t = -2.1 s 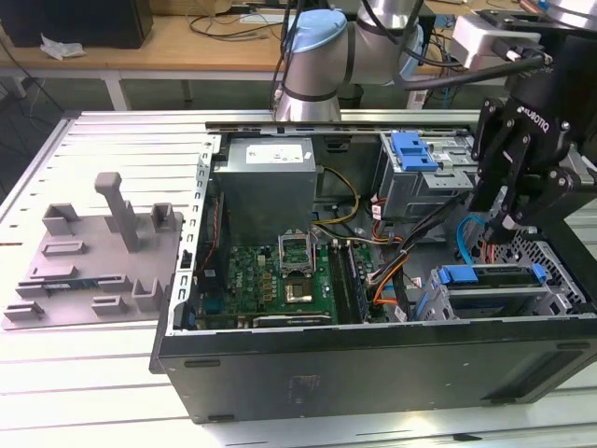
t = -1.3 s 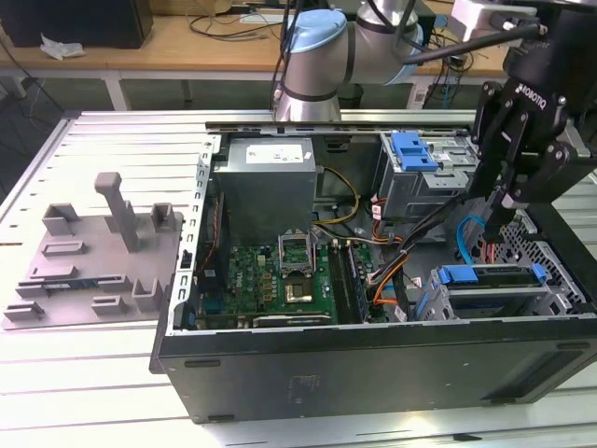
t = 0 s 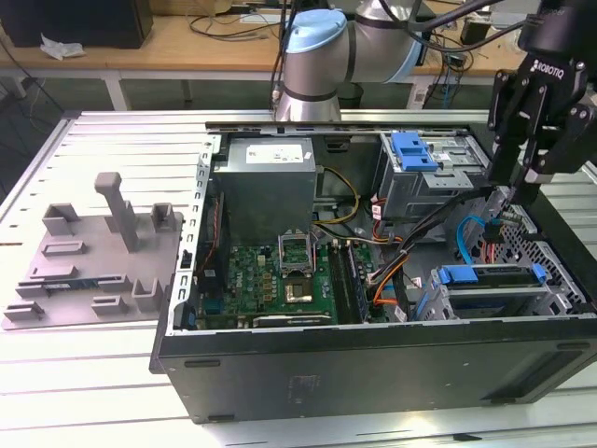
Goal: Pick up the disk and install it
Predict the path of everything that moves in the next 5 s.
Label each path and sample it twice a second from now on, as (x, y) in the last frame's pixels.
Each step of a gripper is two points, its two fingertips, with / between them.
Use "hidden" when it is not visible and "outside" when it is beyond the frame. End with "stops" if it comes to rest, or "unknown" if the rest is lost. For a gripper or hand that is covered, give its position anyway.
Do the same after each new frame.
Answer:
gripper: (498, 180)/(519, 201) (501, 178)/(520, 198) (502, 178)/(519, 197) (502, 175)/(517, 194) (500, 172)/(515, 190) (506, 171)/(522, 188) (516, 172)/(531, 187) (519, 174)/(532, 188) (520, 180)/(525, 187) (524, 184)/(528, 190) (524, 186)/(529, 192)

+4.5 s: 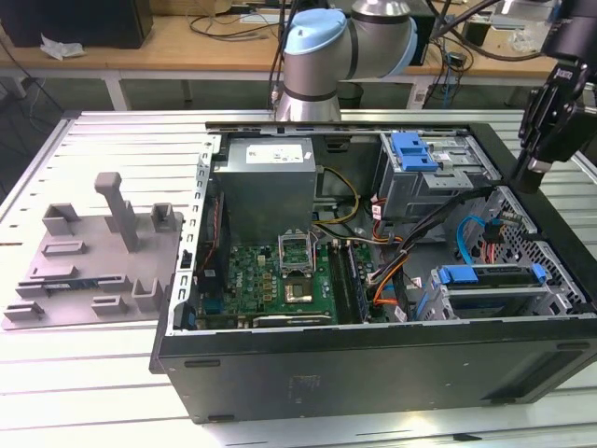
gripper: (524, 184)/(528, 190) (524, 186)/(529, 192) (522, 190)/(528, 196) (522, 192)/(529, 198) (517, 195)/(524, 202) (514, 199)/(520, 205) (511, 203)/(517, 209) (509, 205)/(516, 212) (509, 210)/(515, 216) stops

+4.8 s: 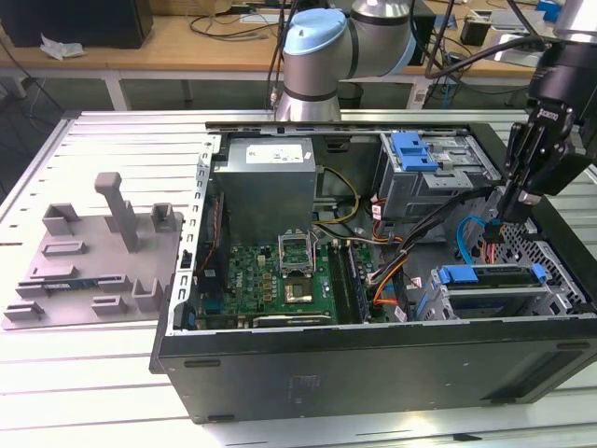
gripper: (510, 213)/(516, 220) (510, 214)/(516, 221) (511, 216)/(513, 219) (511, 216)/(513, 219) (511, 214)/(513, 217) (516, 203)/(518, 206) (515, 202)/(517, 204) (514, 206)/(516, 209) (513, 211)/(515, 214) (514, 216)/(516, 220) (514, 220)/(516, 224)

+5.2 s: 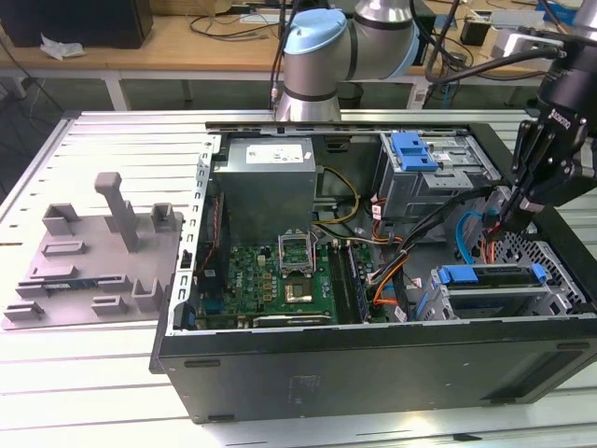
black power connector with red and orange wires: (509, 225) (510, 226) (511, 227) (511, 227) (513, 227) (513, 228) (514, 229) (517, 231) (518, 234) (519, 236) (521, 238)
gripper: (514, 221)/(516, 225) (514, 222)/(516, 226) (514, 223)/(516, 227) (515, 223)/(517, 227) (516, 223)/(519, 227) (517, 224)/(519, 228) (519, 225)/(521, 230) (522, 228)/(524, 232) (523, 230)/(525, 235) (523, 232)/(525, 237) (524, 236)/(526, 241)

